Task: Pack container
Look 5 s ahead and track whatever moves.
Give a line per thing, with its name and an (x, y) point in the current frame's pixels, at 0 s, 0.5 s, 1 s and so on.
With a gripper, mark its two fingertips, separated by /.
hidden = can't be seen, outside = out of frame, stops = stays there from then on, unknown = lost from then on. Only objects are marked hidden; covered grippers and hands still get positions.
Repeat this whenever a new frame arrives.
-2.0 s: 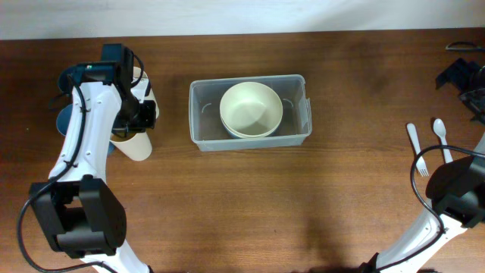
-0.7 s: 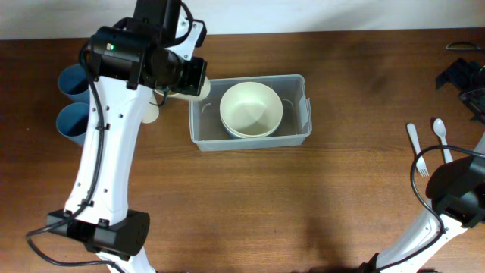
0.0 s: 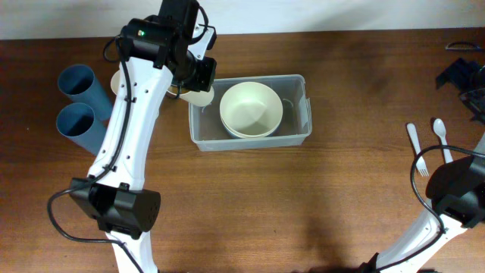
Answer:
cream cup: (190, 92) (198, 93) (199, 96) (199, 99) (201, 99) (203, 95) stops
robot's left gripper: (204, 81)/(204, 81) (212, 83)/(212, 83) (212, 87)/(212, 87) (212, 87)/(212, 87) (214, 90)/(214, 90) (205, 88)/(221, 91) (187, 63)/(225, 69) (121, 65)/(165, 67) (129, 77)/(169, 79) (117, 86)/(154, 86) (124, 86)/(159, 88)

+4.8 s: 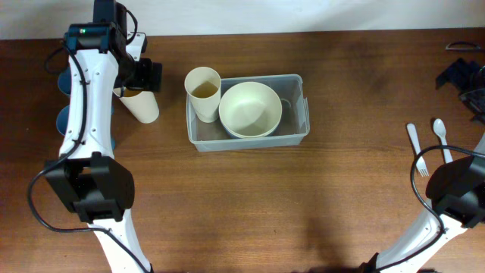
cream cup: (135, 95) (135, 95) (136, 103) (127, 83) hidden hidden hidden hidden (191, 75) (193, 77) (197, 82)
robot's left gripper: (123, 85)/(159, 86) (132, 95)/(162, 97) (150, 100)/(153, 101) (144, 79)/(144, 79) (184, 52)/(185, 52) (193, 48)/(193, 48) (205, 68)/(206, 68) (209, 74)/(209, 74) stops

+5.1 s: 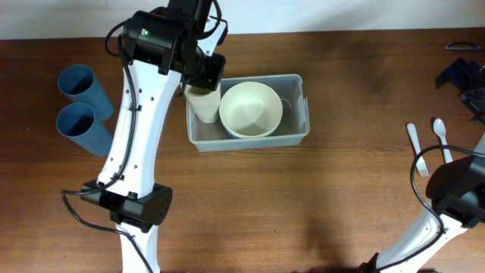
cream cup: (199, 83) (202, 86) (202, 86) (202, 86) (202, 86) (202, 86) (202, 86) (202, 86) (202, 86) (202, 86) (208, 80)
blue cup: (85, 130) (85, 130) (85, 130) (85, 130) (85, 130) (85, 130) (86, 132) (87, 136) (118, 113) (167, 96) (180, 95)
robot's left gripper: (208, 76)/(211, 77) (200, 65)/(220, 71) (126, 60)/(158, 61) (81, 117)/(126, 111) (58, 121)/(100, 106) (83, 130)/(117, 119) (101, 129)/(107, 127) (105, 134)/(105, 134) (114, 99)/(114, 99) (181, 95)/(181, 95) (198, 96)/(198, 96)

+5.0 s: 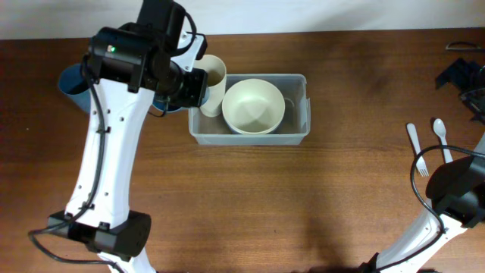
cream cup: (209, 89) (214, 83) (215, 81) (215, 81) (215, 81) (215, 81) (215, 81) hidden hidden hidden hidden
cream cup: (208, 80) (213, 73) (214, 71) (214, 71) (214, 71) (214, 71) (214, 71) (209, 78) (206, 82) hidden hidden
blue cup: (180, 95) (184, 95) (188, 106) (190, 101) (193, 101) (196, 104) (199, 106) (196, 113) (196, 117) (202, 119) (206, 122)
robot's left gripper: (198, 96)/(198, 96) (202, 97)/(202, 97) (206, 106)/(207, 106) (207, 96)/(208, 96) (209, 96)/(210, 96) (212, 94)/(212, 94) (213, 101)/(214, 101) (211, 110)/(211, 110) (211, 113)/(212, 113) (219, 116)/(219, 116) (220, 116)/(220, 116)

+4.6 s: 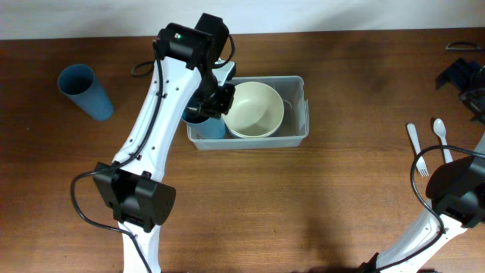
blue cup: (203, 120) (207, 122) (210, 125) (211, 126) (208, 125) stops
robot's left gripper: (220, 116)/(220, 116) (220, 116)/(220, 116) (218, 123)/(219, 123) (209, 122)/(224, 124) (194, 96)/(216, 98) (77, 76)/(128, 66) (38, 82)/(77, 55) (43, 116)/(72, 87) (48, 110)/(75, 83) (60, 123)/(86, 97) (67, 123)/(86, 103)

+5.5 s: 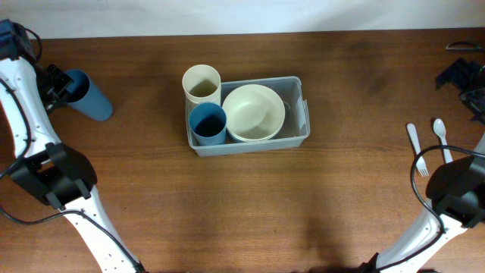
blue cup: (84, 95) (81, 70) (137, 50) (188, 80) (203, 116) (205, 117) stops
robot's left gripper: (69, 104)/(69, 104) (63, 95)/(63, 95) (118, 37)/(118, 37) (174, 102)/(174, 102) (178, 111)/(178, 111) (178, 108)/(178, 108) (165, 105)/(187, 105) (121, 106)/(161, 98) (65, 121)/(109, 101) (59, 122)/(103, 102) (59, 122)/(103, 102)

